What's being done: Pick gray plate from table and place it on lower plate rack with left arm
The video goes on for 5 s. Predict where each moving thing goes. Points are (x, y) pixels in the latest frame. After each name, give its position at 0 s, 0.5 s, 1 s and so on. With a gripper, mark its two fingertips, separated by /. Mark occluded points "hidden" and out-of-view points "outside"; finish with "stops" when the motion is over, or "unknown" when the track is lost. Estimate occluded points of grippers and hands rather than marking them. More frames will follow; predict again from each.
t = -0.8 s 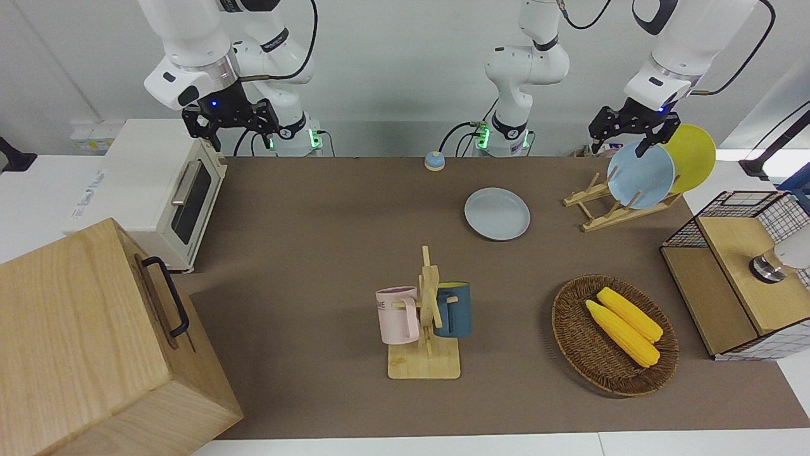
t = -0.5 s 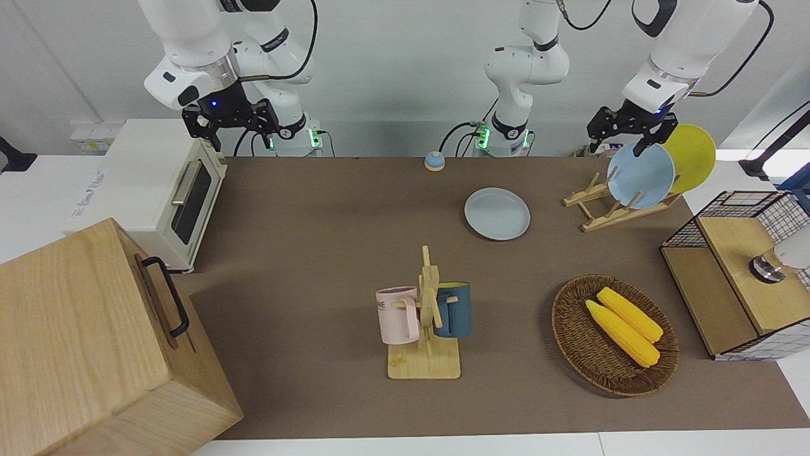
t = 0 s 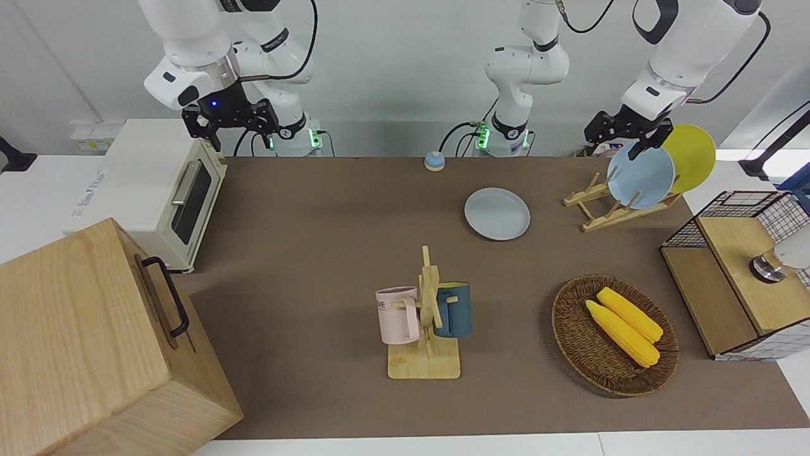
gray plate: (497, 213) (497, 213) (497, 213) (497, 213) (497, 213) (497, 213) (497, 213) (498, 215) (501, 215) (511, 203) (545, 192)
robot's left gripper: (591, 152)/(630, 156) (574, 178)/(610, 181) (549, 197)/(582, 198) (529, 202)/(559, 202) (521, 207)/(549, 206) (517, 216)/(545, 214) (520, 218)/(535, 217) (526, 217)/(528, 217) (532, 211)/(533, 211) (543, 199)/(544, 199) (576, 185)/(577, 184)

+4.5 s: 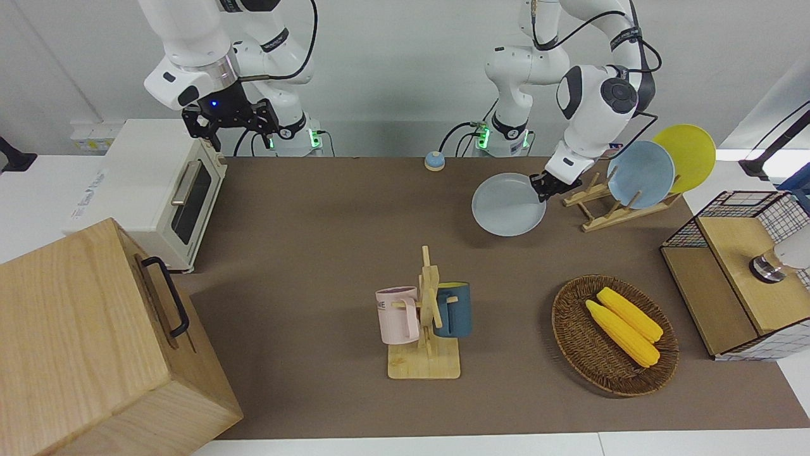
gray plate: (509, 204) (543, 193) (577, 182) (610, 172) (622, 180) (618, 188) (609, 194) (606, 196) stops
robot's left gripper: (542, 200)/(542, 200) (572, 186)/(573, 186) (617, 165)/(619, 165) (646, 151)/(647, 151) (654, 154)/(655, 154) (647, 162)/(648, 161) (634, 169)/(635, 169) (630, 173)/(631, 172) (624, 175)/(635, 170) (614, 177)/(635, 167) (603, 170)/(627, 164)

